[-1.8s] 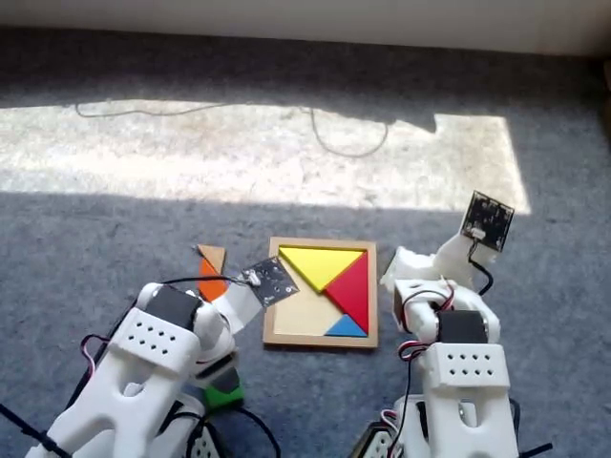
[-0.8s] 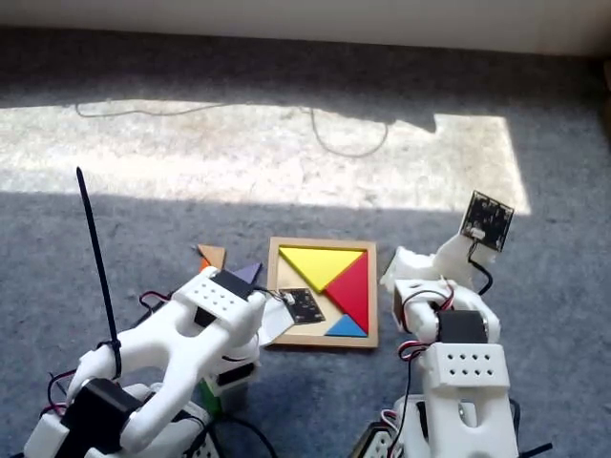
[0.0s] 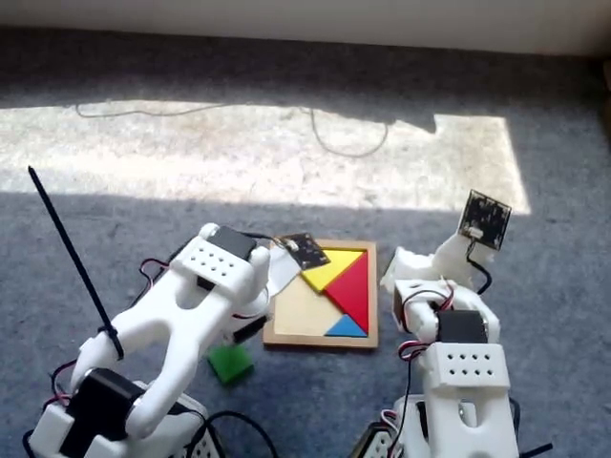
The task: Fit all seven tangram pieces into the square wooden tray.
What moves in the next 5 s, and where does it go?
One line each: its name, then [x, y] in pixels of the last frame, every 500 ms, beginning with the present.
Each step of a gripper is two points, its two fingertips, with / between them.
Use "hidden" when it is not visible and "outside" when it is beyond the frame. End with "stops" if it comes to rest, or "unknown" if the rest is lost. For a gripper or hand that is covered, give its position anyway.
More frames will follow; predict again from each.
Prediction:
green square piece: [230, 363] [230, 363] [231, 363] [231, 364] [231, 364] hidden hidden hidden [304, 305] stops
left gripper: [227, 333]/[235, 344] [212, 338]/[238, 361] [207, 347]/[238, 377] [212, 353]/[236, 382] [216, 354]/[235, 382] [221, 356]/[235, 381] [237, 343]/[250, 364] [259, 320]/[275, 339] [286, 302]/[307, 320] [287, 285]/[304, 298] [280, 292]/[290, 301]
right gripper: [403, 272]/[393, 264] [403, 272]/[393, 264] [403, 272]/[393, 264] [403, 272]/[393, 264] [403, 272]/[393, 264] [403, 272]/[394, 264] [413, 272]/[403, 264] [428, 272]/[419, 264] [444, 274]/[436, 265] [451, 275]/[443, 266] [451, 275]/[443, 266]

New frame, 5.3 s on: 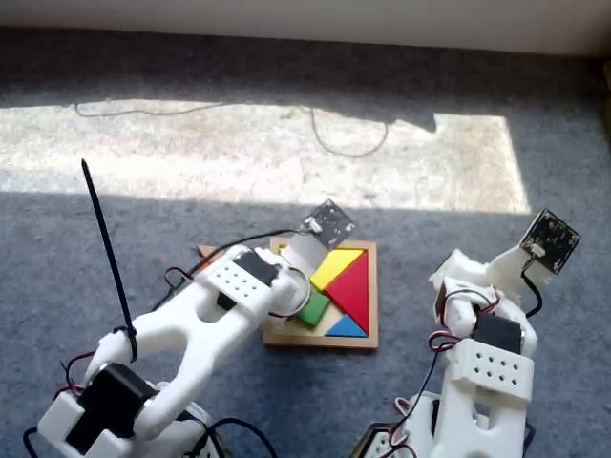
green square piece: [308, 305] [322, 313] stops
orange parallelogram piece: [213, 287] [213, 287] [213, 287] [213, 287] [212, 288] [209, 288] [206, 288] [198, 291] [191, 290] stops
left gripper: [281, 307]/[288, 315] [298, 315]/[305, 322] [244, 277]/[263, 287] [196, 283]/[236, 293] [189, 297]/[240, 306] [193, 293]/[228, 300] [194, 289]/[224, 294] [191, 294]/[221, 301] [181, 292]/[203, 297] [180, 292]/[209, 298] [180, 292]/[214, 300]

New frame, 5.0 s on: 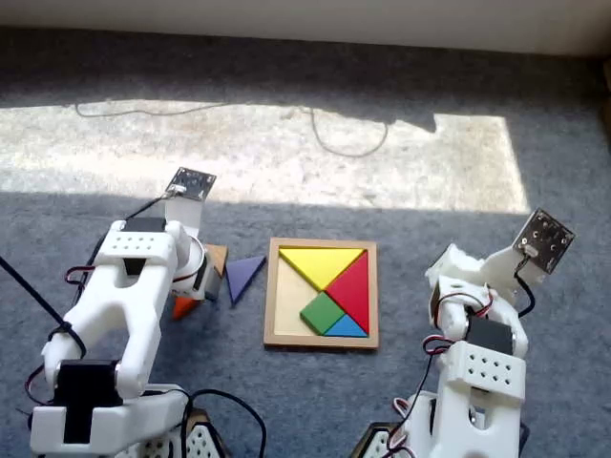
orange parallelogram piece: [191, 290] [179, 288] [173, 296] [247, 271] [282, 281] [290, 302] [287, 300] [288, 300] [290, 291] [287, 278] [287, 278]
left gripper: [180, 292]/[214, 300] [173, 282]/[195, 287] [169, 276]/[186, 280] [243, 276]/[260, 285] [278, 282]/[298, 292] [285, 285]/[311, 294] [268, 276]/[291, 281] [267, 281]/[288, 288] [266, 277]/[287, 280] [237, 250]/[262, 252] [197, 246]/[231, 246]

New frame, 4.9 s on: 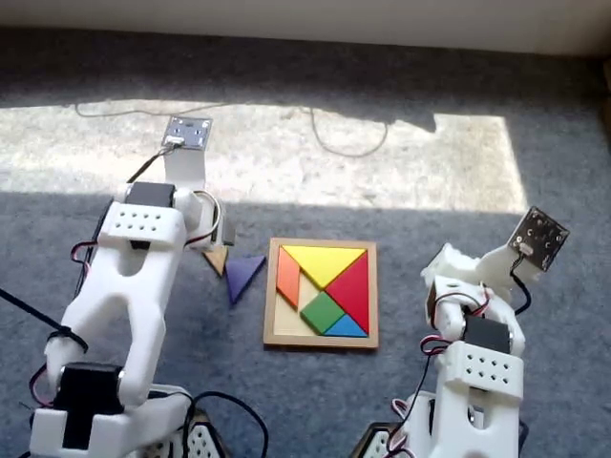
small tan triangle piece: [217, 257] [217, 257] [217, 256] [217, 252] [212, 249] hidden [306, 290] stops
left gripper: [200, 244]/[231, 244] [190, 252]/[231, 250] [198, 254]/[235, 251] [205, 251]/[233, 249] [234, 258]/[259, 260] [289, 281]/[317, 287] [281, 278]/[314, 283] [246, 264]/[274, 270] [211, 263]/[244, 274] [221, 265]/[255, 283] [227, 265]/[258, 286]

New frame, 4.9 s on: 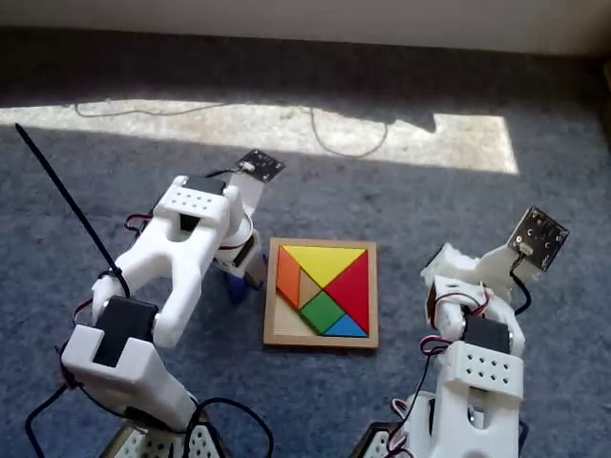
purple triangle piece: [241, 276] [242, 275] [236, 268] [281, 295] [303, 307] [304, 309] [303, 310] [303, 312] [294, 317] stops
left gripper: [225, 265]/[259, 287] [232, 266]/[256, 281] [227, 262]/[250, 277] [276, 286]/[299, 290] [299, 296]/[323, 293] [303, 298]/[327, 294] [304, 299]/[327, 299] [305, 301]/[327, 303] [298, 303]/[320, 306] [261, 283]/[280, 281] [213, 255]/[229, 247]
right gripper: [443, 267]/[435, 259] [443, 267]/[435, 259] [443, 267]/[435, 259] [443, 267]/[435, 259] [443, 267]/[435, 259] [443, 267]/[435, 259] [443, 267]/[435, 259] [443, 267]/[435, 259] [443, 267]/[435, 259] [443, 267]/[435, 259] [429, 259]/[421, 258]

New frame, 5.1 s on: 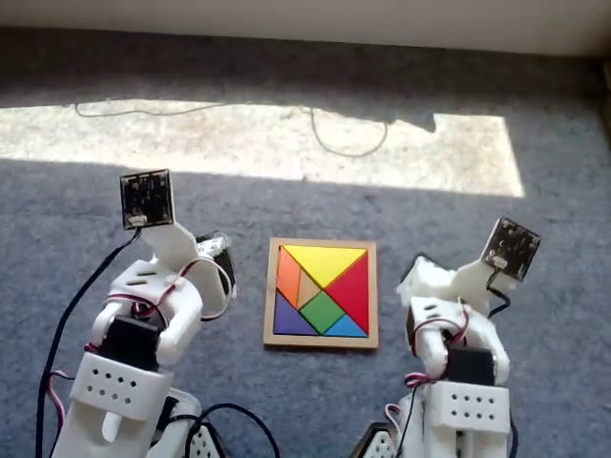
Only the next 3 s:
left gripper: [204, 250]/[220, 241] [181, 256]/[196, 247] [160, 277]/[175, 272] [162, 301]/[176, 298] [163, 319]/[178, 317] stops
right gripper: [424, 256]/[416, 258] [400, 259]/[393, 261] [365, 264]/[357, 266] [373, 302]/[364, 304] [378, 325]/[368, 326] stops

